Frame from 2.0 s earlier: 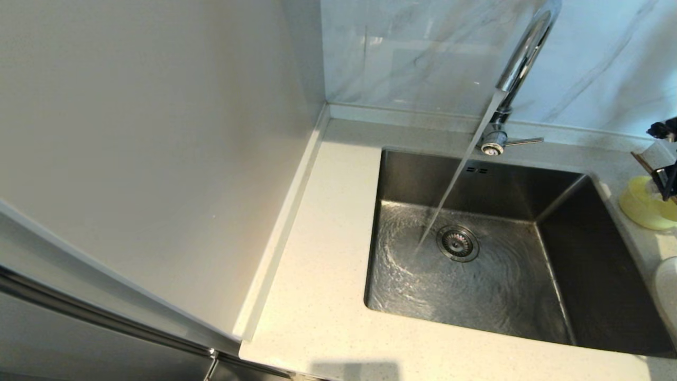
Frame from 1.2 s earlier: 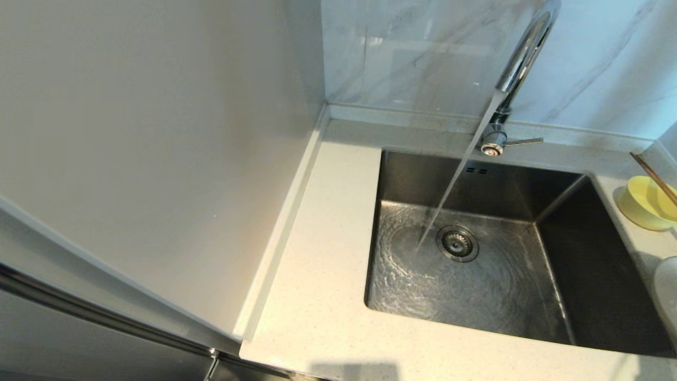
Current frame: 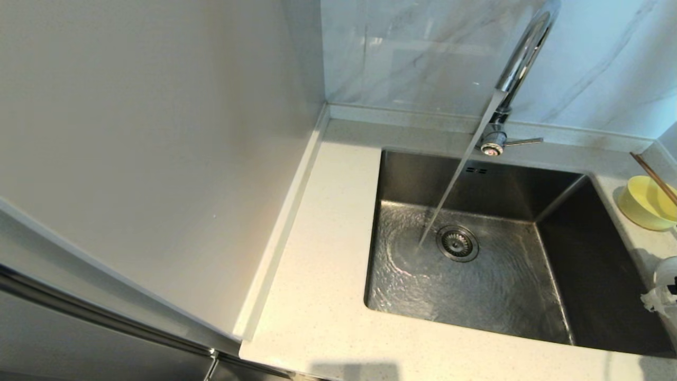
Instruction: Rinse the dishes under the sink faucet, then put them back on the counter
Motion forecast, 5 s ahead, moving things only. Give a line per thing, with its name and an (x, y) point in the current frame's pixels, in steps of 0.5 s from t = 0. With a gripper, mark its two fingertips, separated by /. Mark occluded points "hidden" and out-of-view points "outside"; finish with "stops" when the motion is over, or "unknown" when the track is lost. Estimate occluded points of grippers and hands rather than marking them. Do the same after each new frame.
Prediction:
white plate: (669, 294) (671, 294) (672, 297) (673, 303) (671, 314) (653, 313) (621, 295) (586, 255) (541, 235) (495, 221) (481, 201)
robot's right gripper: (637, 288)/outside (660, 294)/outside (670, 303)/outside outside (675, 343)/(676, 343) (641, 348)/(642, 348) (583, 308)/(584, 307) (558, 251)/(559, 250) (511, 231)/(512, 230) (470, 211)/(471, 210) (451, 186)/(452, 186)

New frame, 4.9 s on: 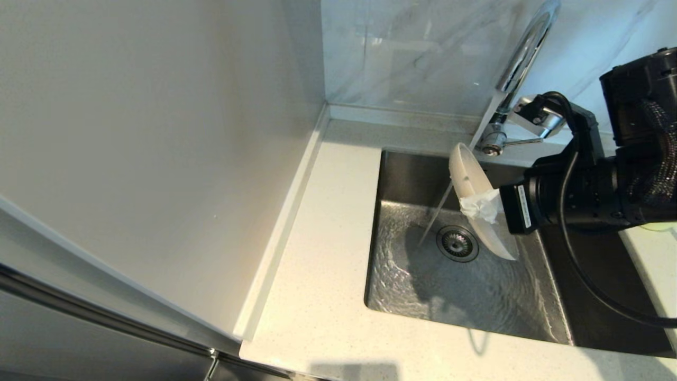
white plate: (481, 202) (477, 194) (479, 191) (495, 197) (523, 200) (551, 197) (580, 189) (611, 173) hidden hidden hidden
robot's right gripper: (452, 188)/(453, 187) (445, 179)/(446, 179) (443, 175)/(444, 175) (458, 181)/(459, 181) (480, 177)/(481, 177) (578, 126)/(578, 127) (582, 154)/(581, 155) outside (658, 166)/(659, 167) outside (676, 321)/outside

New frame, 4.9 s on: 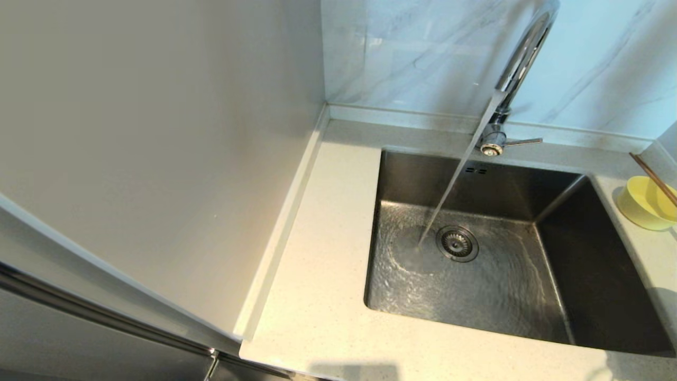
robot's right gripper: outside (654, 320)/(656, 320) (657, 308)/(659, 308) (654, 309)/(670, 309) (644, 297)/outside (644, 251)/outside outside outside (640, 223)/(642, 223) (563, 172)/(564, 172) (530, 154)/(531, 154)

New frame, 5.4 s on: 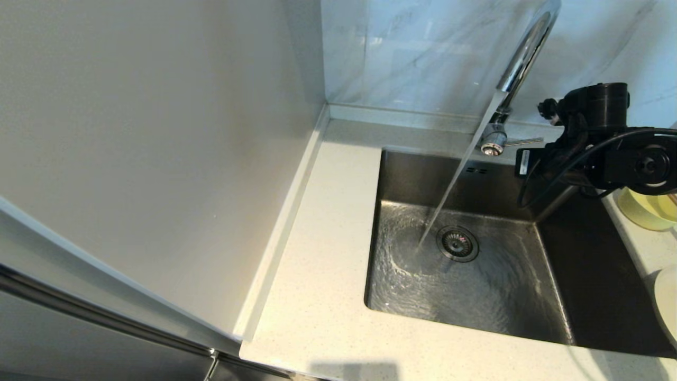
robot's right gripper: (518, 152)/(520, 152) (515, 141)/(516, 141) (517, 132)/(518, 132) (525, 123)/(526, 123) (548, 158)/(549, 158) (642, 199)/(644, 199) outside outside outside outside outside

